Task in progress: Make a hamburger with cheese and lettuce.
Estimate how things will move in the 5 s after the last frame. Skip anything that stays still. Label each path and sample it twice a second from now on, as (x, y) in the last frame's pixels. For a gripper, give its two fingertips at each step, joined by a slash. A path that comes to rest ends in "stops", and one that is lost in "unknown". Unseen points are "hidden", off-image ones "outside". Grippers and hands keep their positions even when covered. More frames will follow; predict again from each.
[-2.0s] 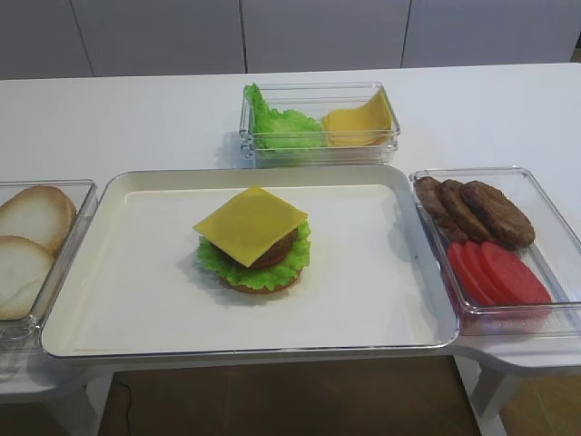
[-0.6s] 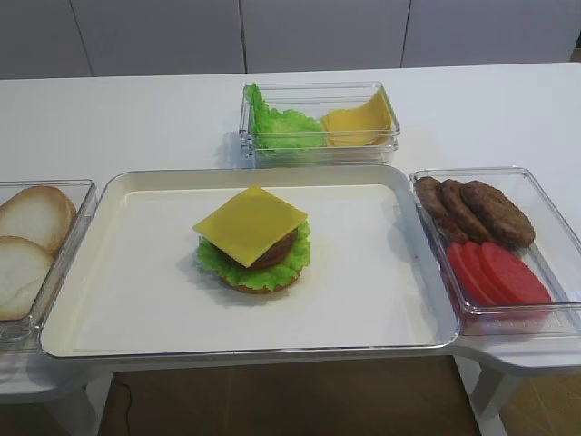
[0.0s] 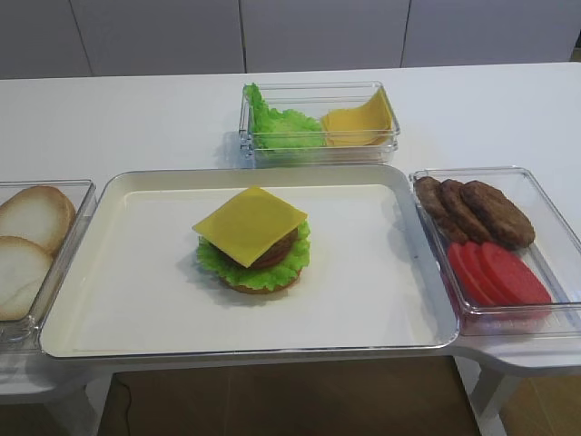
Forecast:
sesame top bun: (11, 272) (11, 272) (11, 272) (11, 272) (7, 272) (9, 270) (13, 258) hidden hidden hidden hidden
robot's left gripper: outside outside outside outside outside outside outside outside outside outside/(7, 100) (108, 54)/(122, 66)

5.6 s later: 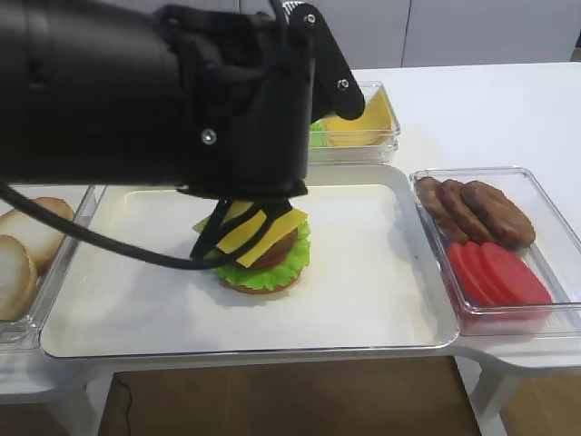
robot's left gripper: (194, 110)/(204, 122) (200, 107)/(210, 119) (204, 121)/(214, 133) (206, 128)/(215, 140) (207, 136)/(216, 147) (208, 126)/(217, 137) (206, 133)/(214, 144) (206, 133)/(214, 144) (216, 135)/(225, 148) (211, 128)/(220, 141) (205, 135)/(216, 147)

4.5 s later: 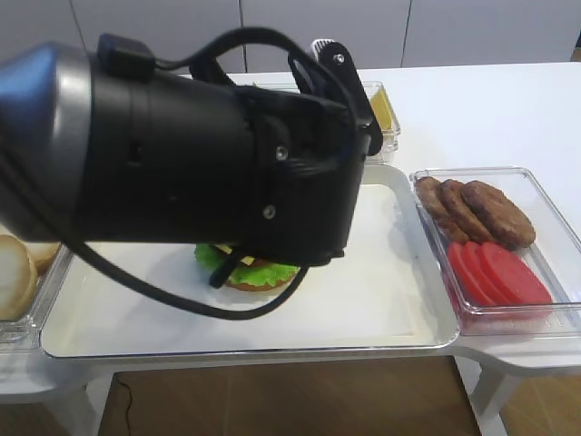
robot's left gripper: (212, 131)/(222, 144) (206, 135)/(216, 147) (201, 137)/(211, 150) (202, 141)/(212, 154) (200, 141)/(211, 153) (199, 139)/(213, 156) (199, 140)/(213, 157) (199, 141)/(215, 159) (198, 141)/(215, 160) (205, 144)/(221, 164) (206, 150)/(225, 172)

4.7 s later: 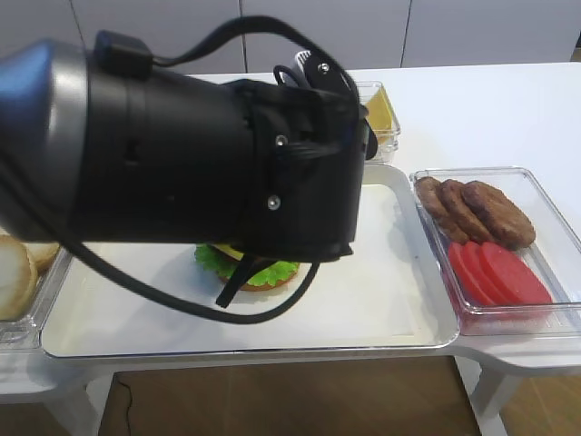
robot's left gripper: (205, 149)/(221, 169) (211, 151)/(230, 173) (224, 170)/(243, 191) (232, 172)/(252, 194) (232, 168)/(259, 198) (229, 166)/(256, 195) (228, 165)/(256, 195) (157, 104)/(195, 129) (40, 128)/(79, 141) outside outside

